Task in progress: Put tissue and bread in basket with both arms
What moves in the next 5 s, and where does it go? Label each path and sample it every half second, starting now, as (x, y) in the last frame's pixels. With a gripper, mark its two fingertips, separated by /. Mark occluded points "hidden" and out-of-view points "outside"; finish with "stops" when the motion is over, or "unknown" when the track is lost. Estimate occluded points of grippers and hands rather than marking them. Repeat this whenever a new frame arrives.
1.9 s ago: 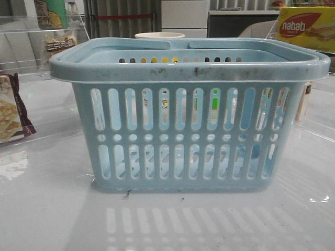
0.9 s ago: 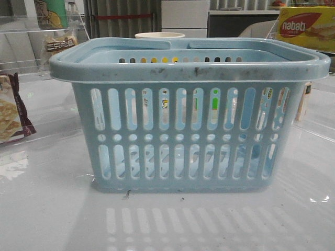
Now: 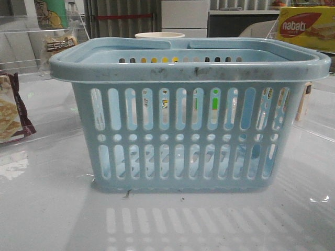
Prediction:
small black tissue pack: hidden hidden hidden hidden hidden hidden hidden hidden (210, 81) (233, 128) (247, 159)

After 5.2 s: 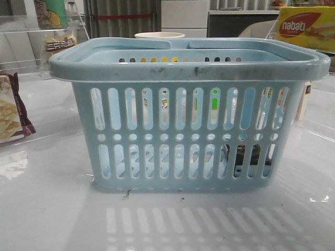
bread in clear wrapper: (59, 50) (59, 50) (59, 50) (59, 50) (57, 43) (53, 31) (43, 10) hidden (148, 48) (147, 131) (148, 133)
left gripper: outside outside outside (58, 41)/(61, 35) (55, 35)/(60, 28) (51, 26)/(59, 18) outside outside (142, 17)/(158, 15) (136, 35)/(167, 39) outside

